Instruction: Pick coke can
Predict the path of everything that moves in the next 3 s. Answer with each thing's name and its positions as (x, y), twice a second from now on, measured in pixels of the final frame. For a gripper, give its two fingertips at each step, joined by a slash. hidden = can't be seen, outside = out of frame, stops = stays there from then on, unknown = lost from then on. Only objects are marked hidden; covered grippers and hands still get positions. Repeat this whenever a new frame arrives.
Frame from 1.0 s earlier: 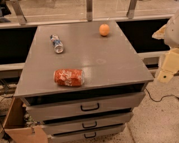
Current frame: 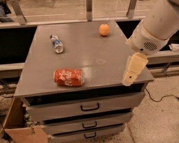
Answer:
red coke can: (69, 77) (69, 77) (69, 77) (69, 77) (73, 72) (79, 65) (86, 57)
robot gripper: (126, 84)/(125, 75) (99, 85)/(98, 75) (74, 90)/(75, 79) (61, 92)/(64, 80) (62, 85)/(65, 74) (70, 74)/(72, 63) (77, 62)/(79, 53)

